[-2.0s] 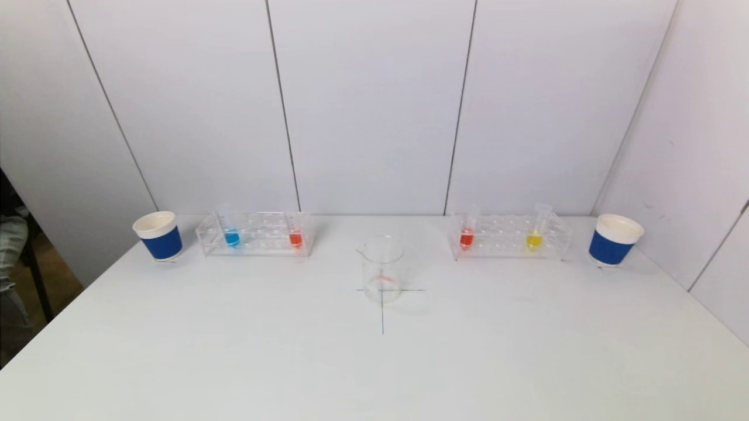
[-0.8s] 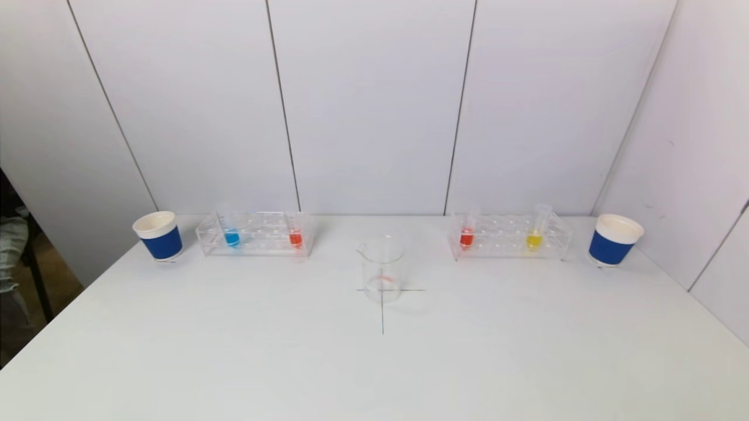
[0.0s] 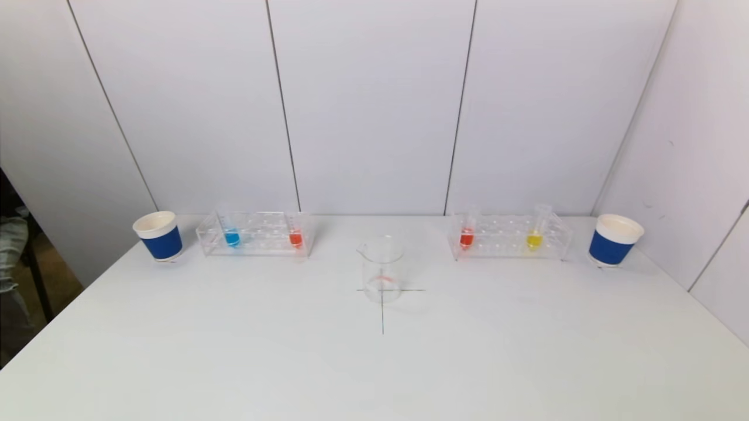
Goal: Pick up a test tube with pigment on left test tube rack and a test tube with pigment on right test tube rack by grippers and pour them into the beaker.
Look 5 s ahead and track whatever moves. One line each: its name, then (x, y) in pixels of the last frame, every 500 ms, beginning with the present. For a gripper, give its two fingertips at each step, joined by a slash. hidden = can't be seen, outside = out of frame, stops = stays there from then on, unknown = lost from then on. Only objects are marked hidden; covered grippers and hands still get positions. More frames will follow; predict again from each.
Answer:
robot's right gripper: outside outside outside outside (723, 232)/outside (632, 190)/(685, 177) (557, 203)/(604, 190) (517, 216)/(559, 202) (490, 221)/(530, 208) (471, 223)/(509, 211) (458, 222)/(495, 212)

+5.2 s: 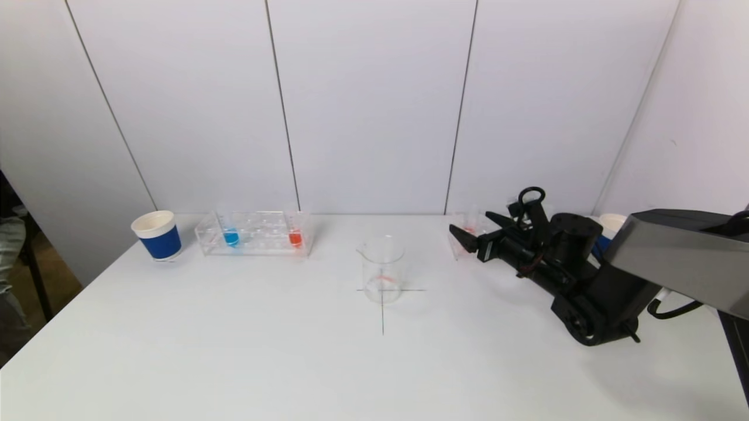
test tube with red pigment: (469, 227) (469, 227) (469, 227) (469, 227) (469, 227) (469, 227) (469, 227) (470, 226) (470, 225) (473, 216) (477, 199)
robot's right gripper: (456, 221)/(492, 212) (456, 215)/(492, 209) (453, 213)/(488, 207) (451, 212)/(487, 205) (451, 213)/(486, 206) (452, 212)/(487, 206) (460, 212)/(479, 208) (464, 210)/(474, 209) (464, 208)/(474, 206) (467, 198)/(477, 197) (472, 182)/(482, 180)

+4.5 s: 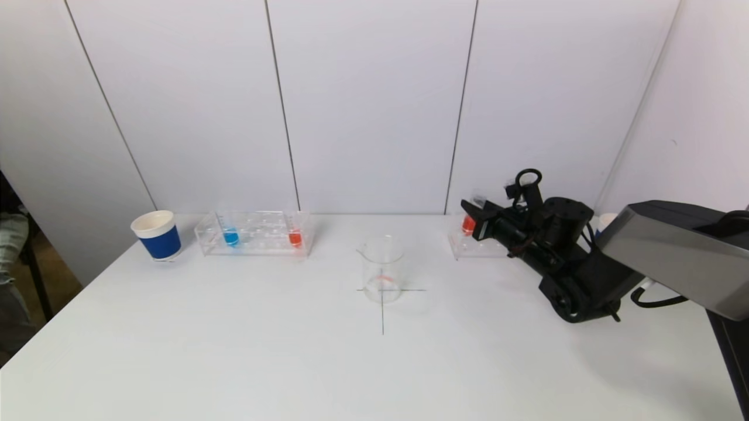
test tube with red pigment: (473, 215) (477, 198) (474, 178) (471, 158) (467, 138) (449, 145) (433, 150) (424, 160) (421, 171) (418, 188) (419, 192)
robot's right gripper: (467, 197)/(477, 196) (472, 181)/(482, 179) (463, 163)/(474, 159) (462, 146)/(474, 140) (457, 124)/(469, 116) (440, 128)/(452, 119) (419, 142)/(430, 131) (410, 155)/(420, 144) (406, 164)/(415, 151) (404, 184)/(412, 171) (406, 187)/(412, 174)

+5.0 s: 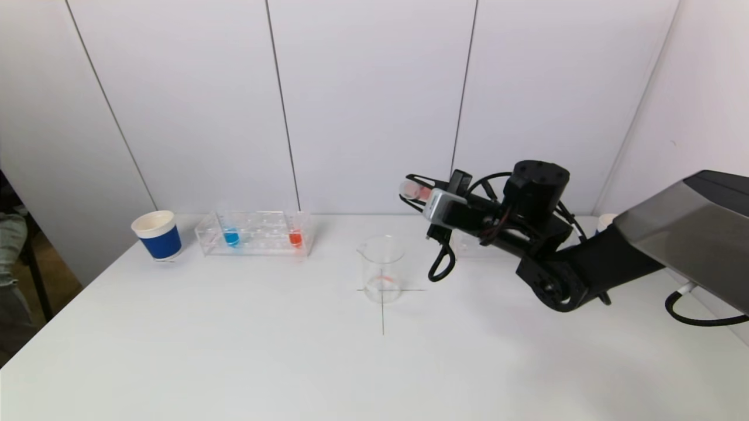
test tube with red pigment: (419, 192) (418, 194) (415, 199) (413, 202) (411, 204) (409, 207) (408, 208) (407, 210) (407, 213) stops
robot's right gripper: (406, 187)/(412, 174) (407, 189)/(412, 176) (404, 195)/(410, 182) (402, 198)/(407, 185) (396, 204)/(400, 191) (397, 206)/(400, 193) (398, 207)/(400, 194) stops

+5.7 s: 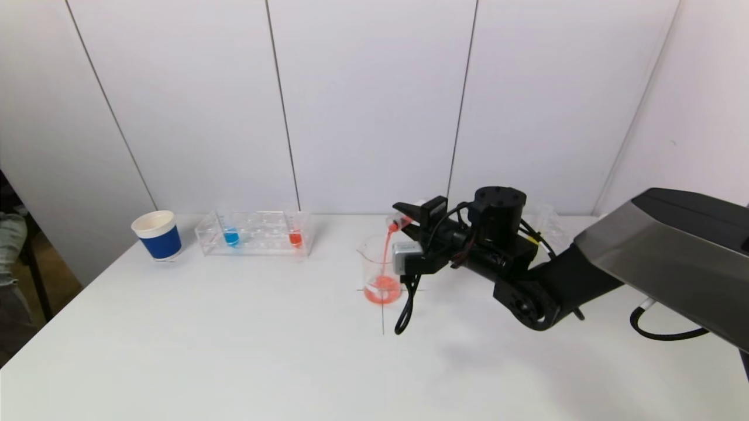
test tube with red pigment: (406, 218) (406, 218) (406, 218) (406, 217) (406, 215) (406, 213) (406, 212) (404, 215) (399, 220) (413, 197) (427, 174)
robot's right gripper: (398, 215)/(399, 203) (398, 216)/(398, 204) (398, 218)/(397, 206) (397, 216)/(396, 205) (399, 216)/(397, 204) (399, 215)/(397, 204) (400, 214)/(398, 202) (398, 213)/(396, 201) (388, 223)/(389, 210) (402, 204)/(408, 191) (418, 165)/(429, 154)

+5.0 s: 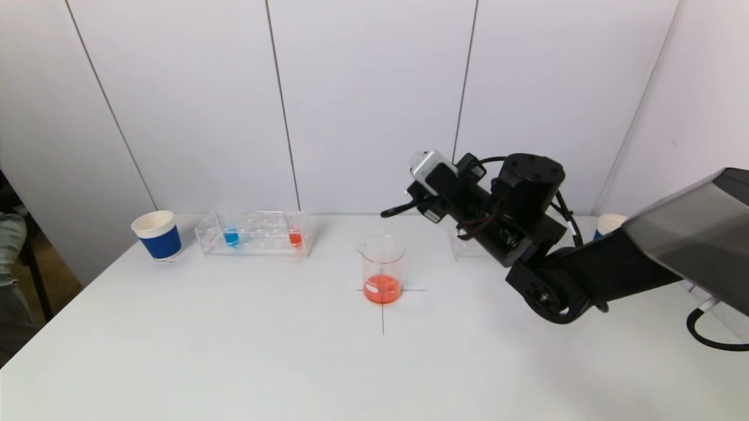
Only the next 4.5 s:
test tube with red pigment: (427, 174) (450, 141) (477, 121) (530, 109) (591, 99) (638, 107) (639, 131) (629, 159) (636, 185) (635, 203)
robot's right gripper: (418, 165)/(429, 154) (438, 130)/(452, 122) (467, 111)/(482, 106) (521, 87)/(538, 84) (587, 76)/(604, 77) (638, 82)/(656, 84) (641, 109)/(657, 111) (626, 139)/(642, 141) (635, 166)/(650, 169) (636, 185)/(650, 188)

